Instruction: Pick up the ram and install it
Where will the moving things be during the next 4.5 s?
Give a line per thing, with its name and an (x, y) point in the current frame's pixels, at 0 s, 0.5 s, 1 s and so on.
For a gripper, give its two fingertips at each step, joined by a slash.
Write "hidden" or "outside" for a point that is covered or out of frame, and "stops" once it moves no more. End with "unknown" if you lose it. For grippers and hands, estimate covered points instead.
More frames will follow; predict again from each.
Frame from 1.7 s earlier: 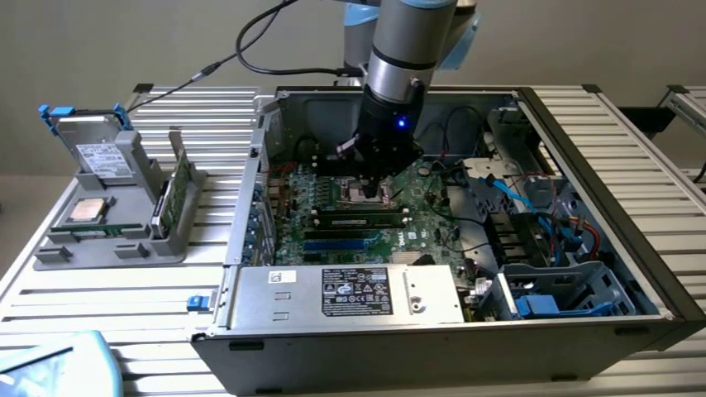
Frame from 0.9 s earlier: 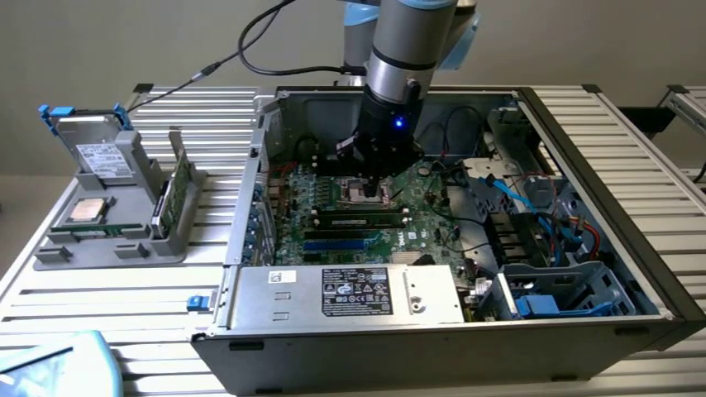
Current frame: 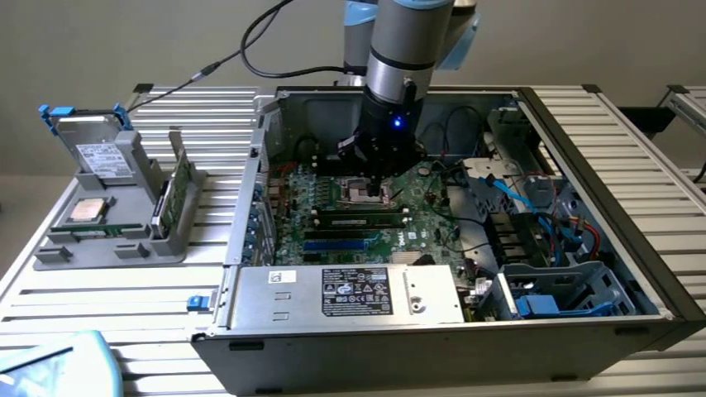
gripper: (372, 191)/(372, 191) (375, 190)/(374, 190) (377, 190)/(376, 190) (376, 190)/(376, 190) (372, 191)/(372, 191) (370, 195)/(370, 195) (369, 200)/(369, 200) (367, 205)/(367, 205) (364, 209)/(364, 209) (361, 211)/(361, 211)

